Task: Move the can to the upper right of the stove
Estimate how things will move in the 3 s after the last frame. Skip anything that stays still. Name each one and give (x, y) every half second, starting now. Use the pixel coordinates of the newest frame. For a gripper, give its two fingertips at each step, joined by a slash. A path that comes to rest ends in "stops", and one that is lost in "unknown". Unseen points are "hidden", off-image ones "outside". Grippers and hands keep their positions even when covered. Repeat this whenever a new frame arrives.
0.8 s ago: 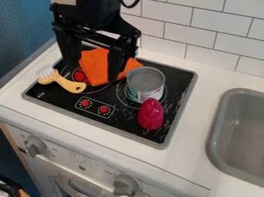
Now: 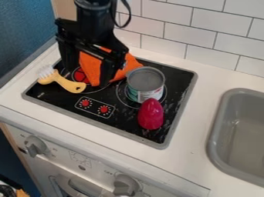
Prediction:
tin can: (146, 84) (146, 84) (146, 84) (156, 79) (167, 74) (174, 71) (179, 71)
black robot gripper: (71, 70)/(104, 86) (90, 83)/(120, 97) (100, 88)/(125, 103) (117, 83)/(141, 99) (135, 78)/(156, 95) (141, 73)/(162, 90) (140, 68)/(161, 84)

